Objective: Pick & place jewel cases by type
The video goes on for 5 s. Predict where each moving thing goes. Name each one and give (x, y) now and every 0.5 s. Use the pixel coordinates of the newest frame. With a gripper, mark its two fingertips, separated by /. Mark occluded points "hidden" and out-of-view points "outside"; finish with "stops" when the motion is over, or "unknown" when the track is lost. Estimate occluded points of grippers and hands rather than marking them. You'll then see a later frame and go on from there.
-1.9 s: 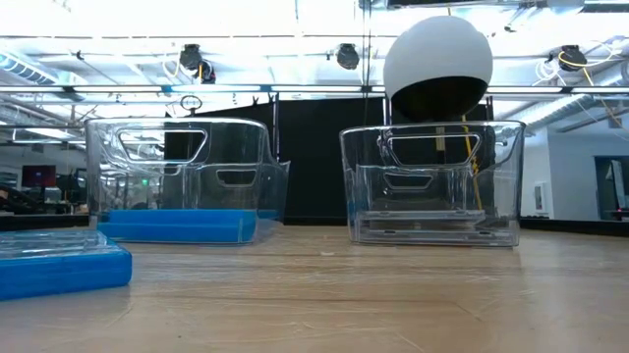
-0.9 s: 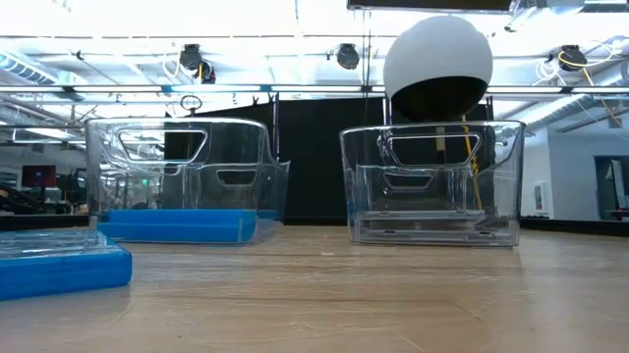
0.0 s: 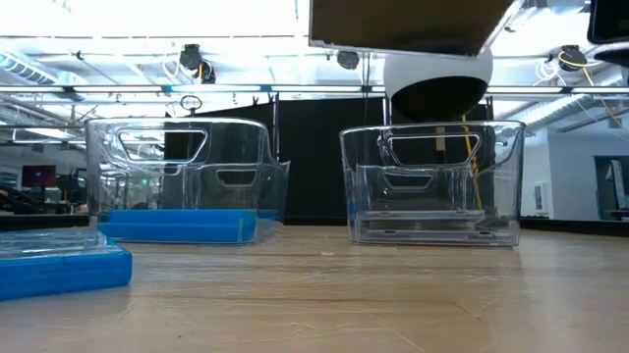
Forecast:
clear jewel case: (414, 19) (427, 12) (450, 8) hidden hidden hidden hidden (425, 14) (407, 37) (406, 95) (431, 125)
left gripper: outside outside outside outside outside outside outside (216, 10)/(221, 5) (192, 59)/(196, 36) (171, 45)/(177, 28) (168, 39)/(174, 23)
right gripper: (595, 56)/(599, 0) (505, 60)/(516, 0) (482, 45)/(492, 0) (482, 0)/(496, 0) outside outside outside outside outside (410, 83)/(420, 92) (434, 109)/(444, 119)

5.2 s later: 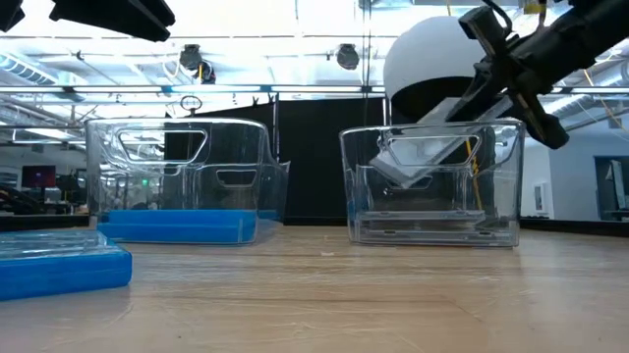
clear jewel case: (442, 139) (430, 155) (423, 167) (422, 171) (423, 174) (425, 175) (427, 176) (426, 192) (425, 214) stops
left gripper: (166, 36)/(173, 21) (159, 28)/(166, 12) (155, 35)/(162, 18) (154, 37)/(161, 20) (154, 38)/(161, 21) (163, 47)/(170, 31) (172, 57)/(180, 41) (171, 54)/(180, 41) (165, 45)/(177, 37) outside outside
right gripper: (445, 122)/(455, 131) (427, 138)/(436, 147) (425, 143)/(434, 154) (423, 134)/(451, 162) (422, 123)/(470, 168) (433, 122)/(476, 158) (444, 120)/(482, 148) (453, 80)/(481, 95) (460, 24)/(478, 25) outside outside

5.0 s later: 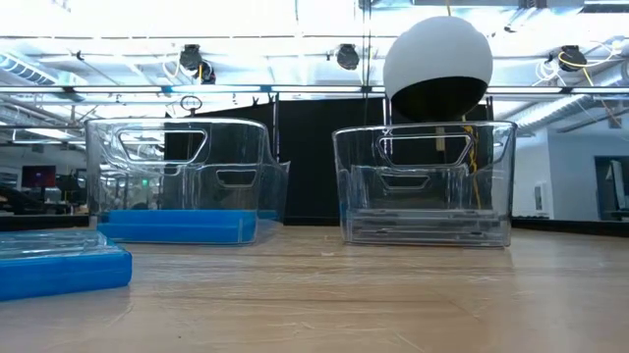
translucent blue disc case: (53, 263) (53, 263) (53, 263) (53, 263) (53, 263) (53, 263) (53, 263) (53, 263) (55, 264) (61, 274) (70, 272)
right gripper: outside outside outside outside outside (253, 12)/(270, 24) (238, 126)/(200, 131) (226, 204)/(244, 201) (144, 260)/(203, 245) (120, 266)/(173, 245) (98, 268)/(151, 243)

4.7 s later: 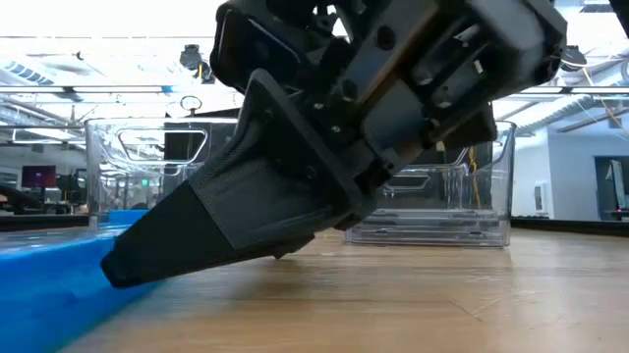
translucent blue disc case: (63, 279) (75, 268) (82, 204) (75, 158) (81, 154) (91, 142) (102, 132) (116, 132) (145, 144) (135, 155) (148, 175)
left gripper: outside outside outside outside outside outside outside outside outside (55, 208)/(0, 218) (85, 213)/(0, 224)
right gripper: (106, 271)/(157, 245) (93, 267)/(147, 241) (106, 206)/(147, 192) (87, 171)/(124, 156) (135, 152)/(156, 130) (169, 125)/(183, 97) (184, 104)/(199, 73) (193, 65)/(210, 47) (237, 19)/(247, 6) (245, 91)/(230, 38) (271, 136)/(259, 61)

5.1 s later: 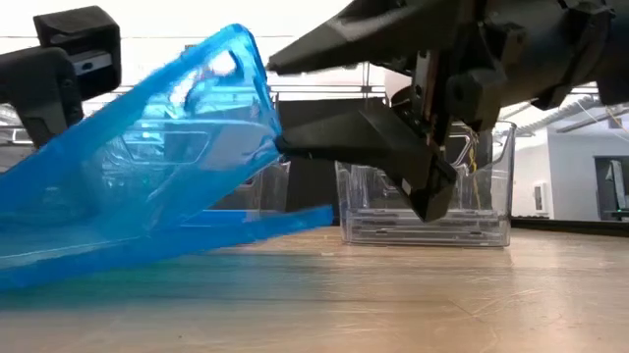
translucent blue disc case: (152, 179) (152, 167) (167, 202) (182, 237) (167, 152) (165, 88) (148, 94) (136, 99) (130, 102) (125, 105) (153, 109)
left gripper: (92, 214)/(0, 226) (99, 214)/(0, 226) (97, 212)/(0, 226) (94, 211)/(0, 226) outside outside outside (70, 17)/(56, 8) (70, 18)/(54, 8) (69, 19)/(52, 8) (92, 27)/(69, 14)
right gripper: (277, 143)/(267, 66) (271, 140)/(264, 45) (279, 160)/(271, 107) (286, 180)/(278, 170) (295, 116)/(292, 106) (295, 71)/(296, 56) (271, 71)/(272, 58) (257, 71)/(258, 59) outside outside (236, 37)/(246, 0)

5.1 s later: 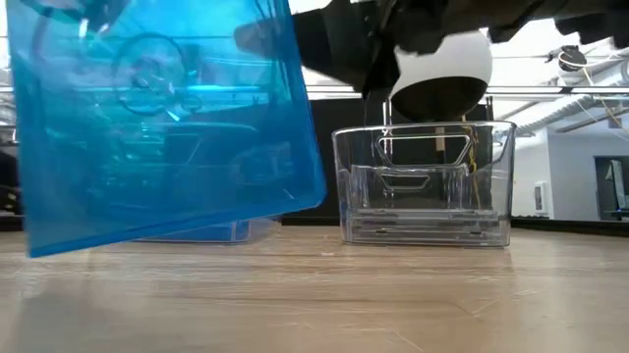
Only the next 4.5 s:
translucent blue disc case: (163, 110) (173, 110) (159, 113) (157, 120) (138, 49) (180, 22) (209, 73) (204, 138) (189, 172) (184, 176)
left gripper: (100, 29)/(75, 16) (104, 35)/(79, 18) (91, 19)/(74, 8) outside outside outside outside outside outside outside
right gripper: (236, 37)/(246, 0) (228, 14)/(220, 4) (226, 20)/(217, 9) (225, 20)/(216, 9) outside (246, 12)/(239, 4) (246, 50)/(237, 42) (246, 114)/(235, 106) (234, 144)/(225, 136) (239, 152)/(226, 139)

